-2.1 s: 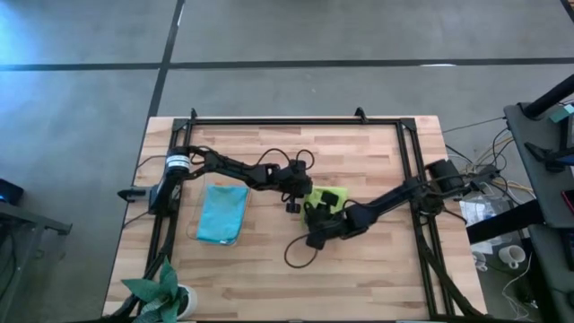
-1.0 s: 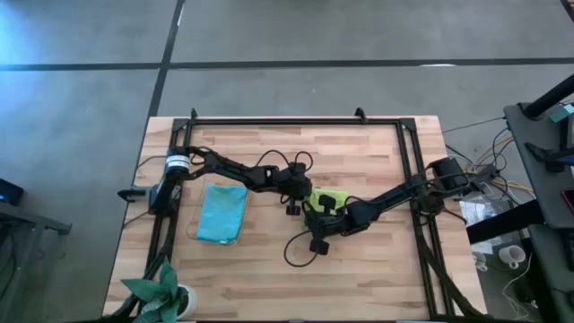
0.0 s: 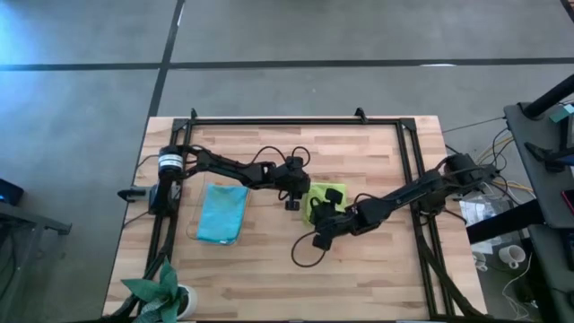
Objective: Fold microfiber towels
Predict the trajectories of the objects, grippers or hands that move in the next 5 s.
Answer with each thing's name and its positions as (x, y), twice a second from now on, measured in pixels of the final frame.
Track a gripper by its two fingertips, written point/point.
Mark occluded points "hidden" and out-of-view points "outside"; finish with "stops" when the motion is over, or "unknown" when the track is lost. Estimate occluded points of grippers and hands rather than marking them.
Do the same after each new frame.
green microfiber towel: (324, 204) (324, 204) (324, 204) (324, 203) (325, 202) (325, 203) (325, 207) (327, 209) (329, 210) stops
robot's left gripper: (309, 182)/(309, 189) (306, 178)/(307, 188) (305, 176)/(306, 190) (305, 177)/(307, 190) (304, 174)/(307, 187) (303, 174)/(306, 187) (302, 175)/(306, 188) (304, 179)/(306, 192) (314, 181)/(316, 194) (317, 185)/(316, 195) (322, 188)/(321, 196)
robot's right gripper: (309, 219)/(312, 212) (307, 219)/(310, 209) (312, 216)/(315, 205) (308, 219)/(311, 210) (308, 213)/(309, 207) (309, 211)/(309, 211) (312, 216)/(312, 216) (315, 217)/(315, 217) (314, 217)/(314, 217) (318, 220)/(318, 220) (318, 222)/(318, 222)

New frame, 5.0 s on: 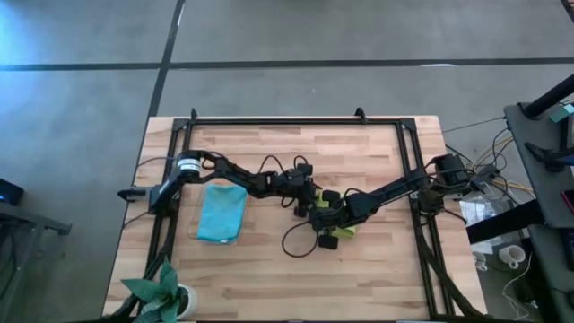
green microfiber towel: (332, 214) (332, 213) (330, 213) (328, 209) (324, 204) (321, 207) (315, 223) (317, 224) (317, 225) stops
robot's left gripper: (322, 188)/(321, 196) (316, 189)/(316, 189) (314, 187)/(314, 187) (314, 183)/(314, 183) (313, 180)/(313, 181) (305, 175)/(306, 185) (299, 186)/(304, 194) (292, 206)/(300, 212) (292, 215)/(301, 217) (294, 221)/(303, 223) (304, 226)/(307, 228)
robot's right gripper: (318, 222)/(318, 222) (320, 222)/(320, 221) (316, 227)/(316, 227) (305, 231)/(306, 230) (317, 224)/(320, 215) (325, 217)/(329, 208) (319, 238)/(321, 228) (319, 227)/(321, 217) (321, 235)/(322, 225) (321, 233)/(322, 222) (323, 230)/(324, 219)

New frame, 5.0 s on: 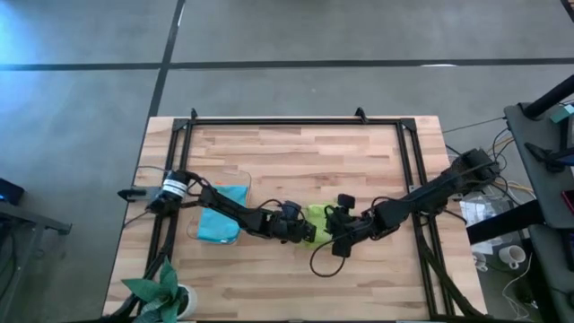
green microfiber towel: (321, 226) (316, 226) (287, 222) (273, 223) (272, 223) (281, 220) (292, 217) (299, 216) (302, 215) (298, 219) (276, 218)
robot's left gripper: (304, 226)/(307, 228) (299, 220)/(300, 220) (277, 215)/(277, 215) (266, 215)/(266, 215) (257, 213)/(262, 216) (248, 211)/(256, 218) (281, 207)/(289, 212) (287, 205)/(296, 209) (284, 208)/(293, 213) (287, 212)/(287, 212) (275, 208)/(275, 208)
robot's right gripper: (323, 230)/(324, 219) (342, 210)/(345, 200) (342, 211)/(346, 201) (343, 212)/(347, 202) (310, 230)/(312, 219) (283, 238)/(285, 228) (312, 227)/(315, 218) (321, 219)/(324, 209) (323, 218)/(326, 208) stops

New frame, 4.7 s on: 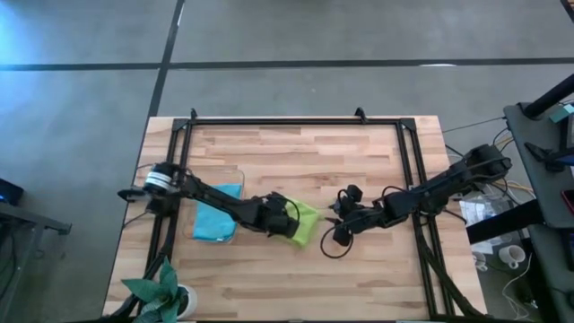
green microfiber towel: (296, 221) (263, 216) (237, 213) (222, 213) (217, 213) (216, 213) (215, 214) stops
robot's left gripper: (283, 211)/(283, 211) (265, 205)/(265, 205) (220, 199)/(220, 199) (207, 207)/(207, 207) (202, 204)/(203, 205) (200, 201)/(211, 207) (210, 214)/(222, 219) (213, 213)/(224, 218) (202, 204)/(214, 207) (195, 217)/(207, 221) (204, 197)/(216, 200)

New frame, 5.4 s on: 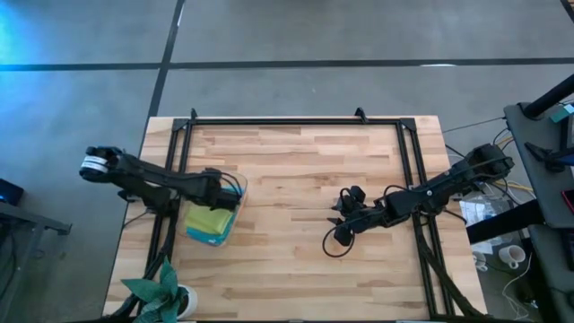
robot's left gripper: (207, 191)/(219, 194) (213, 184)/(224, 189) (216, 210)/(226, 216) (229, 211)/(238, 219) (258, 183)/(264, 192) (272, 133)/(276, 141) (237, 155)/(237, 156) (229, 182)/(229, 182) (222, 202)/(222, 202) (226, 192)/(226, 192) (228, 194)/(228, 194)
robot's right gripper: (328, 219)/(331, 209) (328, 219)/(331, 209) (328, 219)/(331, 209) (328, 219)/(331, 209) (322, 216)/(325, 206) (322, 172)/(324, 164) (362, 163)/(362, 163) (365, 181)/(365, 180) (364, 196)/(364, 195) (364, 187)/(364, 187) (358, 186)/(358, 186)

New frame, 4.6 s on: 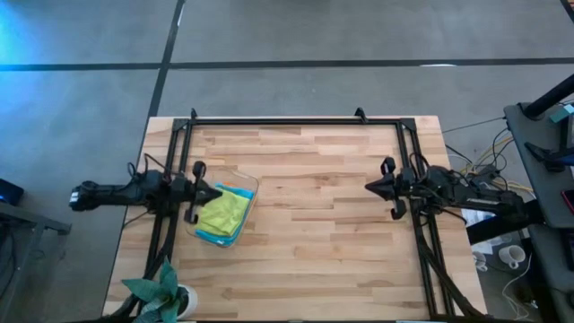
robot's right gripper: (365, 187)/(365, 187) (357, 188)/(357, 187) (361, 196)/(361, 195) stops

